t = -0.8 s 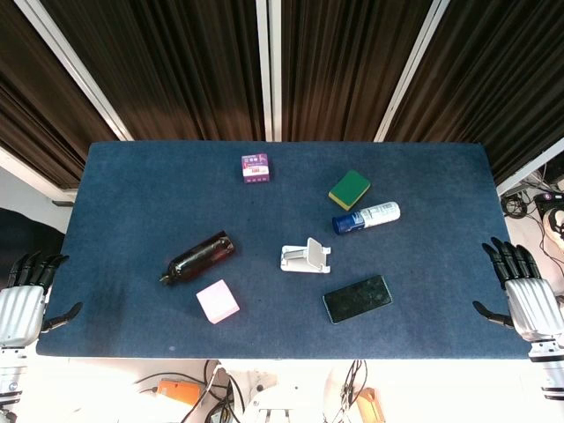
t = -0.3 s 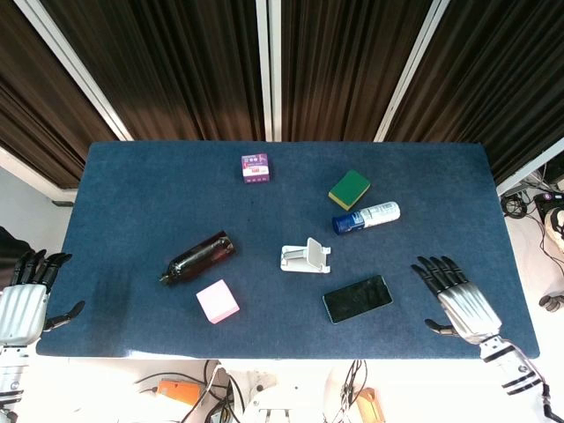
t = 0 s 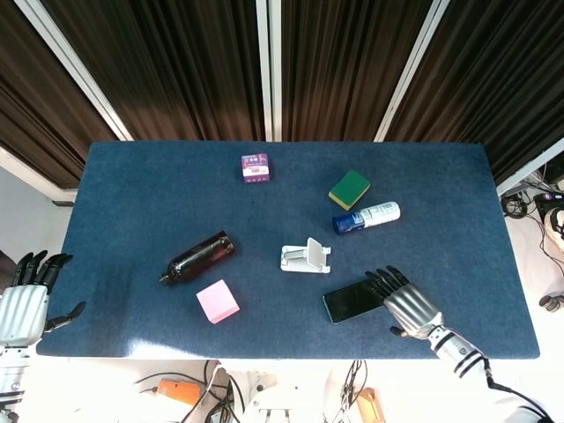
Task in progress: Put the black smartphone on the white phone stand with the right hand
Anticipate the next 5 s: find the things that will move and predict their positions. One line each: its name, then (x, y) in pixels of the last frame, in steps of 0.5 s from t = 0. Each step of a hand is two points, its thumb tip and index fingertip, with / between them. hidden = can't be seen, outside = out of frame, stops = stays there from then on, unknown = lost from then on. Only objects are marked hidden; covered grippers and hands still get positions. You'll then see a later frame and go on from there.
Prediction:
black smartphone: (357, 299) (357, 299) (357, 299) (360, 296) (361, 293) (357, 289) (348, 265) (325, 246) (312, 246) stops
right robot hand: (391, 329)/(365, 283) (359, 324)/(334, 282) (352, 323)/(330, 281) (354, 316)/(336, 278) (354, 310)/(342, 275) (349, 307)/(338, 272) (339, 285)/(333, 244) (319, 263)/(321, 224) (306, 263)/(306, 225) (304, 266)/(301, 228) (305, 270)/(304, 224)

